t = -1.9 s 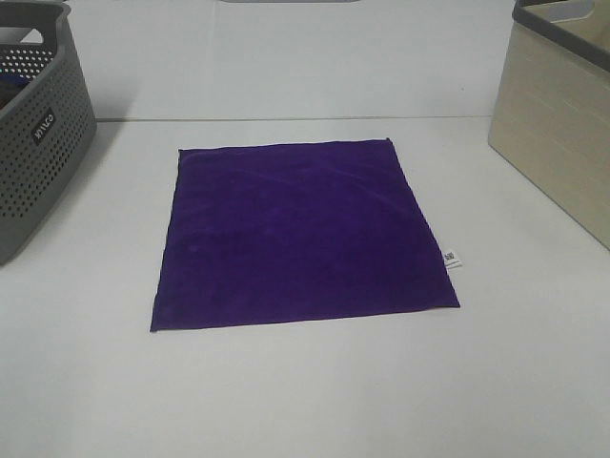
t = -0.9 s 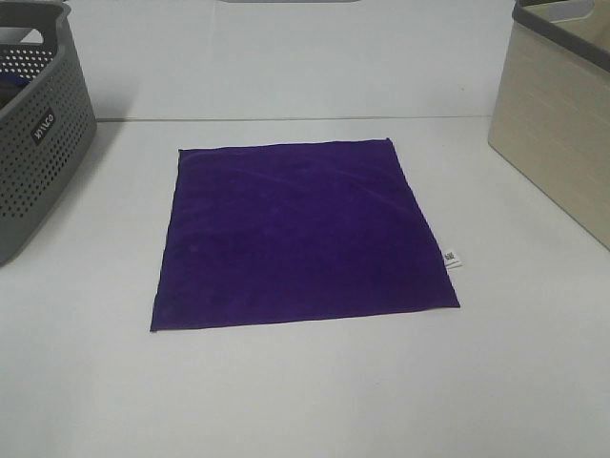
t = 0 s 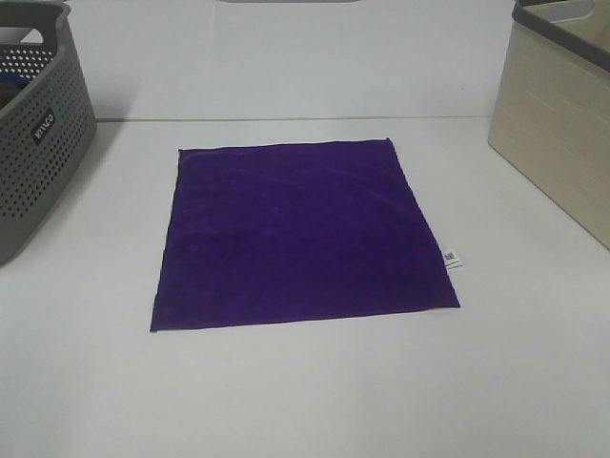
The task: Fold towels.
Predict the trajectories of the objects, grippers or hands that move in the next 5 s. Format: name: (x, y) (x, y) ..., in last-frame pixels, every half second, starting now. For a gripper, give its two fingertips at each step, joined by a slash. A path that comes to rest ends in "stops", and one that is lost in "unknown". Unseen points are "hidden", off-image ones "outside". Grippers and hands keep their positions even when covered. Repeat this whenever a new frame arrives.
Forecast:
left gripper: outside outside outside outside outside outside outside (161, 283)/(82, 308) (192, 280)/(120, 313) (223, 279)/(154, 308) (237, 290)/(186, 309)
right gripper: outside outside outside outside outside outside outside (446, 252)/(499, 281) (443, 250)/(495, 281) (414, 254)/(465, 280) (391, 266)/(428, 282)

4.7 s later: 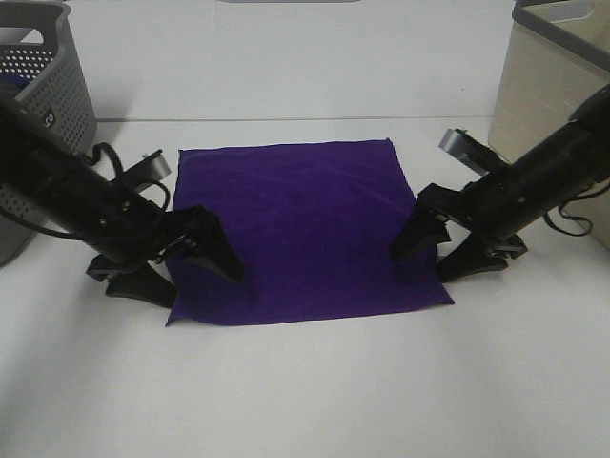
purple towel: (299, 234) (300, 238) (301, 236) (296, 192) (294, 172) (292, 172) (291, 178) (292, 178) (292, 178) (296, 179) (304, 178)
left gripper: (242, 280)/(173, 305) (233, 299)/(197, 312) (225, 302)/(217, 304) (221, 209)/(214, 211) (234, 153)/(227, 155) (228, 160)/(217, 161) (230, 176)/(183, 176) (184, 169)/(133, 184) (209, 171)/(163, 191) (224, 176)/(194, 186) (239, 179)/(229, 181)
right gripper: (392, 258)/(441, 280) (390, 274)/(417, 285) (388, 275)/(395, 276) (383, 187)/(389, 188) (369, 128)/(376, 128) (362, 140)/(372, 141) (352, 160)/(398, 158) (363, 148)/(417, 150) (364, 149)/(418, 151) (366, 146)/(420, 147) (373, 124)/(430, 125)

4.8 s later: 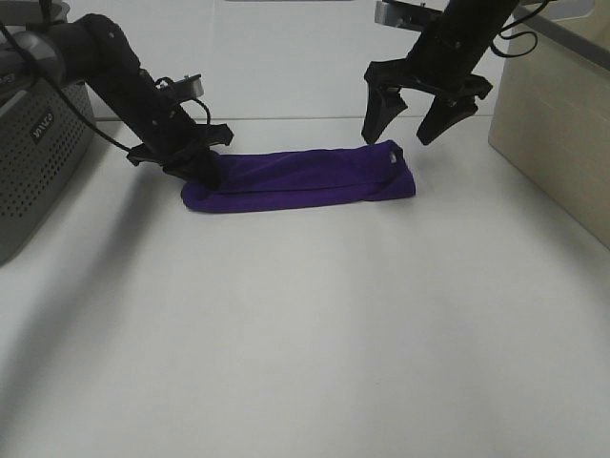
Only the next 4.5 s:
purple towel: (300, 179) (310, 177) (319, 175) (328, 173) stops
left gripper: (217, 184)/(211, 186) (272, 171)/(256, 173) (326, 158)/(302, 159) (376, 144)/(342, 145) (355, 122)/(311, 122) outside outside outside outside outside
right gripper: (368, 143)/(423, 143) (380, 94)/(440, 97) (392, 46)/(456, 51) (403, 0)/(472, 8) (406, 1)/(474, 7) outside outside outside outside outside

